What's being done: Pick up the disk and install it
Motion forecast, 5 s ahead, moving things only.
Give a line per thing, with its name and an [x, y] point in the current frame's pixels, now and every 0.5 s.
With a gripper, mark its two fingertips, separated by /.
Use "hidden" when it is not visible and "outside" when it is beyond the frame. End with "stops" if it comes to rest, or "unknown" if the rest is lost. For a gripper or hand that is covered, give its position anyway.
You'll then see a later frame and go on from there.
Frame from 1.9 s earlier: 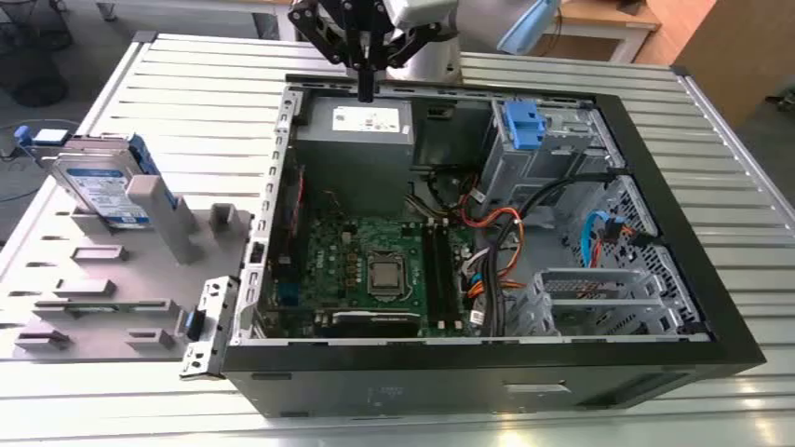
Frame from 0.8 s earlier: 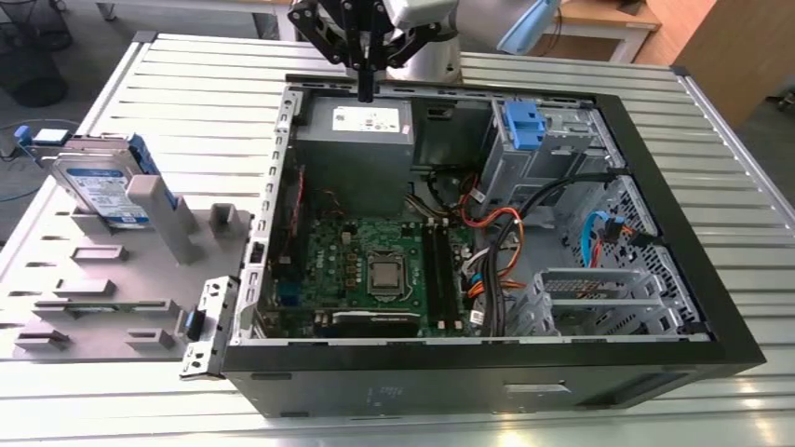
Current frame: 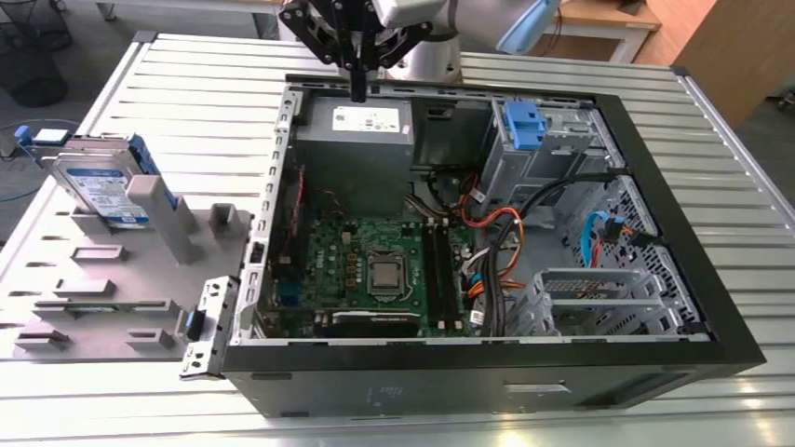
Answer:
gripper: [360, 103]/[359, 103] [350, 103]/[350, 103] [344, 104]/[343, 104] [342, 104]/[341, 104] [342, 104]/[341, 104] [339, 103]/[338, 103] [333, 103]/[333, 103] [328, 103]/[327, 103] [325, 103]/[324, 103] stops

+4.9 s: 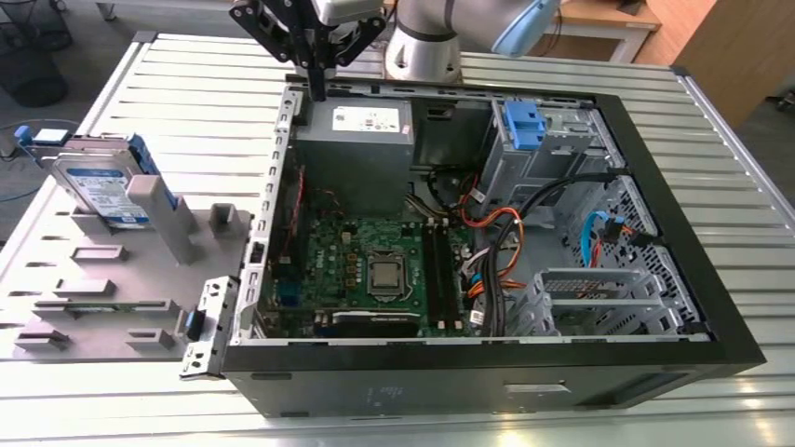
gripper: [322, 103]/[322, 103] [318, 103]/[317, 103] [312, 103]/[312, 103] [306, 103]/[305, 103] [298, 103]/[298, 103] [290, 103]/[289, 103] [284, 103]/[283, 103] stops

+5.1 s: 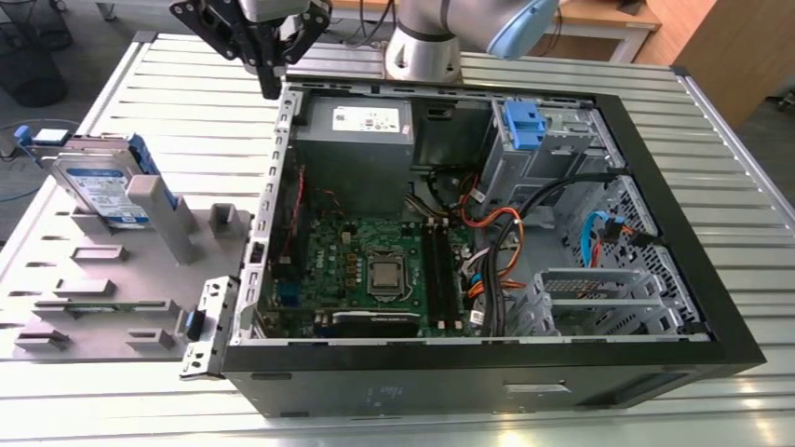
gripper: [277, 103]/[276, 103] [270, 103]/[270, 103] [263, 103]/[262, 103] [254, 103]/[253, 103] [244, 103]/[243, 103] [233, 103]/[232, 103] [223, 103]/[222, 103] [212, 104]/[212, 104] [202, 104]/[201, 104] [191, 104]/[190, 104] [179, 104]/[179, 104]

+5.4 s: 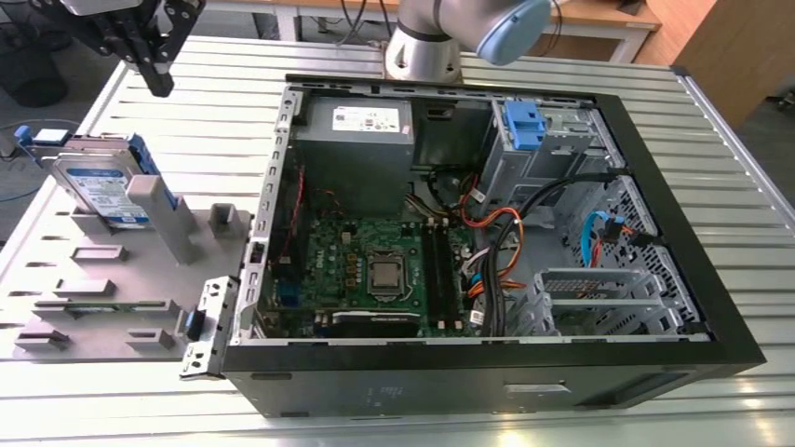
gripper: [170, 104]/[169, 104] [158, 104]/[158, 104] [147, 105]/[146, 105] [135, 105]/[134, 105] [123, 105]/[122, 105] [111, 105]/[110, 105] [102, 105]/[101, 105] [99, 105]/[98, 105] [99, 105]/[98, 105] stops

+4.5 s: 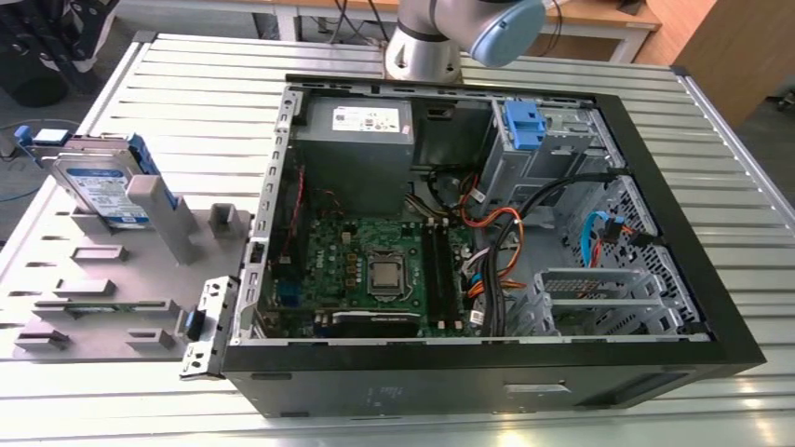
gripper: [98, 105]/[97, 105] [93, 106]/[92, 106] [85, 106]/[84, 106] [75, 106]/[74, 106] [71, 107]/[70, 107] [70, 107]/[70, 107] [70, 107]/[70, 107] [73, 110]/[72, 110] stops

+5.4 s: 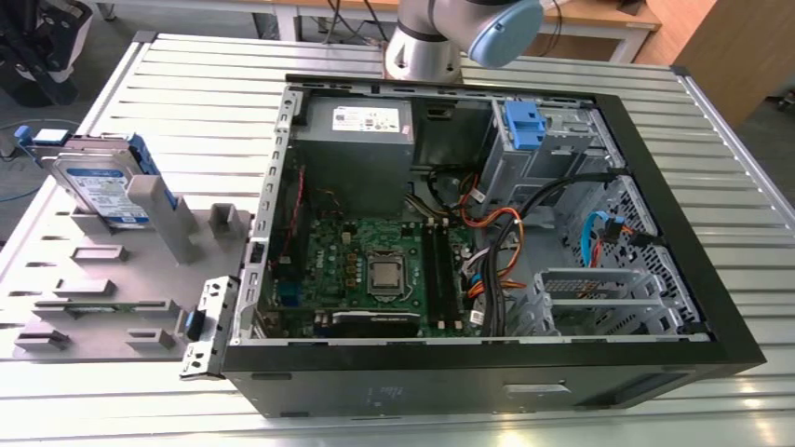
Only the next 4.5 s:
gripper: [76, 115]/[76, 115] [76, 115]/[76, 115] [76, 116]/[76, 116] [77, 116]/[76, 116] [81, 122]/[80, 122] [83, 128]/[82, 128] [80, 131]/[80, 131] [82, 136]/[81, 136] [81, 143]/[81, 143] [81, 148]/[80, 148]

